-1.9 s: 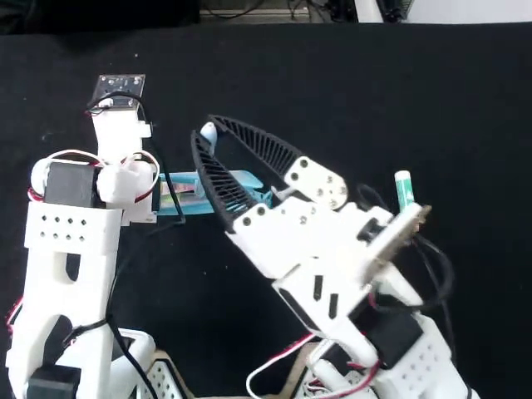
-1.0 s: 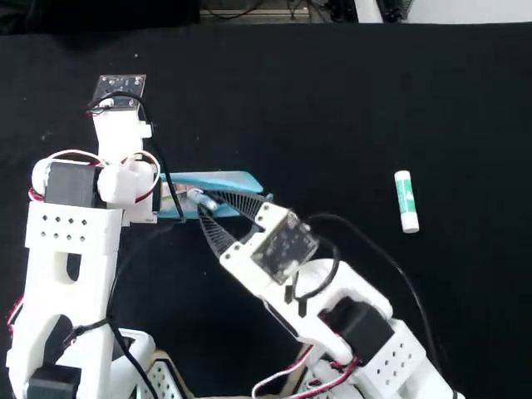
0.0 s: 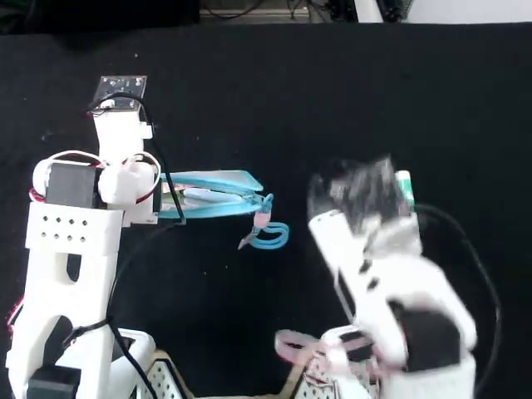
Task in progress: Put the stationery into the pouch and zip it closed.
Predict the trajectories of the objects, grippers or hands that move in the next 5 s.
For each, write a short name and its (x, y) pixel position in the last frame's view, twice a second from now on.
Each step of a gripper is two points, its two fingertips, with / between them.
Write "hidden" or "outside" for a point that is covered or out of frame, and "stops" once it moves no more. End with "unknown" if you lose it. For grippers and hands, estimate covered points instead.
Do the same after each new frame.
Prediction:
green and white glue stick: (407, 201) hidden hidden hidden hidden (360, 195) (349, 208) (348, 207) (354, 208) (356, 209) (360, 209)
right gripper: (314, 176)/(343, 161) (384, 187)/(422, 187) (388, 185)/(421, 187) (392, 183)/(420, 187) (382, 179)/(407, 184) (352, 173)/(373, 175) (344, 186)/(361, 189) (345, 185)/(362, 189) (352, 186)/(370, 191) (355, 186)/(373, 192) (362, 185)/(377, 194)

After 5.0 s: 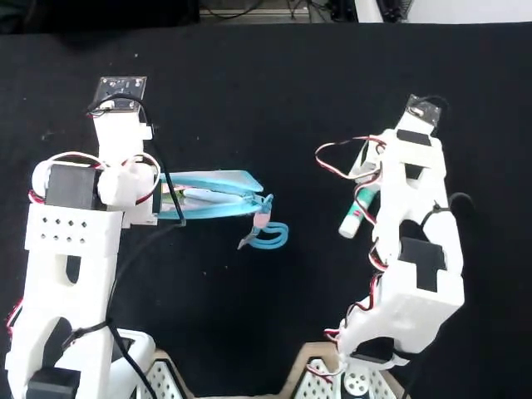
green and white glue stick: (360, 209) (360, 209) (350, 205) (352, 206) (351, 206) (350, 206) (348, 208) (345, 214) (347, 217) (359, 211) (376, 202)
right gripper: (362, 185)/(377, 194) (362, 185)/(377, 194) (352, 180)/(370, 189) (352, 180)/(372, 189) (349, 184)/(368, 190) (345, 187)/(365, 191) (337, 195)/(356, 192) (330, 206)/(347, 196) (333, 210)/(349, 200) (347, 202)/(365, 195) (366, 187)/(387, 185)

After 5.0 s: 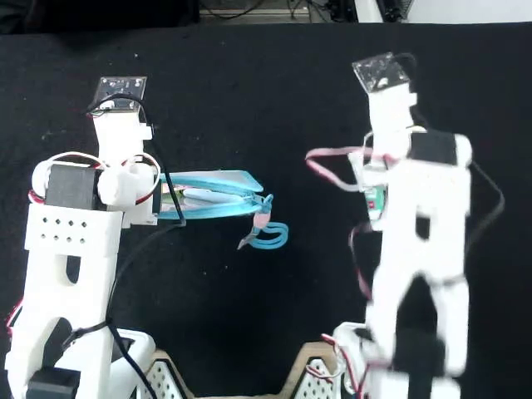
green and white glue stick: (376, 202) (341, 173) (279, 175) (218, 177) (212, 185) (190, 196) (175, 197) stops
right gripper: (366, 187)/(387, 185) (322, 165)/(352, 152) (261, 170)/(287, 153) (200, 174)/(222, 154) (201, 178)/(226, 155) (233, 182)/(272, 152) (276, 199)/(319, 173) (272, 221)/(310, 196) (246, 229)/(280, 201) (244, 226)/(272, 202) (248, 220)/(270, 201)

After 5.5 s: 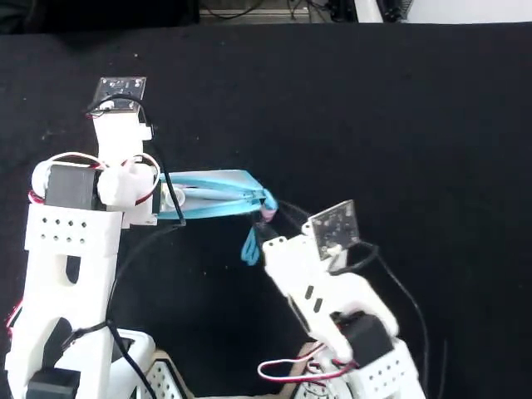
blue mesh zipper pouch: (201, 194) (201, 193) (199, 191) (199, 183) (198, 176) (191, 179) (184, 181) (191, 183) (188, 183) (183, 182) (180, 182)
light blue pen: (211, 195) (211, 194) (211, 193) (211, 188) (212, 182) hidden hidden hidden hidden hidden hidden
green and white glue stick: (175, 197) (175, 197) (176, 193) (178, 183) (179, 177) (174, 180) (170, 184) (174, 187) (178, 185) (182, 183) (184, 182)
left gripper: (141, 195)/(149, 195) (141, 194)/(149, 194) (141, 189)/(149, 189) (139, 174)/(156, 174) (131, 167)/(164, 168) (121, 183)/(160, 188) (110, 199)/(155, 208) (139, 202)/(184, 217) (147, 205)/(193, 221) (149, 208)/(195, 225) (167, 214)/(212, 232)
right gripper: (253, 214)/(268, 200) (262, 218)/(274, 203) (264, 220)/(275, 205) (257, 212)/(269, 198) (252, 194)/(266, 179) (246, 179)/(260, 164) (241, 164)/(255, 150) (248, 168)/(263, 154) (241, 182)/(255, 169) (230, 198)/(243, 184) (223, 208)/(235, 194)

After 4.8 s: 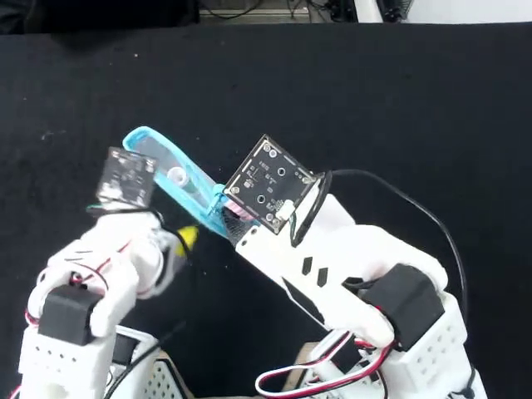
blue mesh zipper pouch: (180, 182) (180, 180) (183, 172) (192, 183) (194, 181) (190, 165) (185, 175) (186, 171) (191, 163) (185, 175) (187, 172)
green and white glue stick: (184, 182) (183, 177) (181, 159) (192, 176) (194, 172) (183, 162) (178, 167) (179, 165) (185, 152) (183, 160) (185, 158)
left gripper: (150, 210)/(196, 228) (179, 215)/(221, 231) (149, 200)/(193, 210) (144, 208)/(188, 216) (177, 209)/(219, 224) (145, 195)/(189, 202) (132, 208)/(178, 216) (164, 224)/(206, 241) (162, 192)/(197, 201) (165, 190)/(201, 199) (166, 184)/(202, 194)
right gripper: (223, 208)/(235, 194) (223, 208)/(235, 194) (221, 206)/(234, 193) (218, 204)/(231, 191) (216, 201)/(229, 188) (215, 199)/(228, 187) (213, 202)/(225, 188) stops

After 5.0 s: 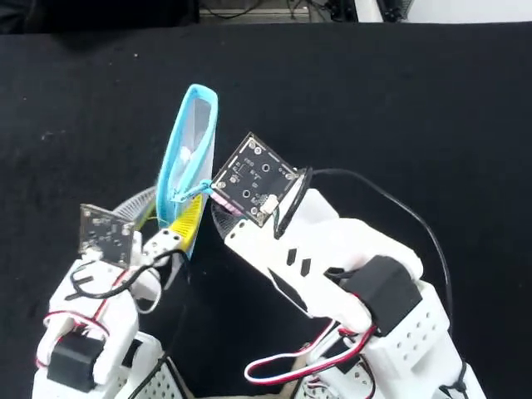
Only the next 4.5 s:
blue mesh zipper pouch: (187, 172) (192, 169) (192, 173) (194, 177) (201, 178) (205, 180) (212, 185) (214, 186) (218, 188) (219, 188)
left gripper: (166, 184)/(202, 194) (172, 191)/(190, 202) (174, 195)/(189, 207) (178, 198)/(189, 212) (184, 201)/(195, 214) (188, 204)/(199, 216) (200, 210)/(209, 222) (202, 211)/(210, 224) (206, 213)/(215, 225) (207, 214)/(216, 225)
right gripper: (211, 202)/(224, 188) (224, 223)/(235, 207) (217, 230)/(229, 213) (210, 240)/(225, 217) (205, 259)/(229, 219) (205, 260)/(228, 223) (209, 259)/(229, 219) (216, 245)/(241, 209) (218, 241)/(243, 205) (219, 240)/(244, 201)

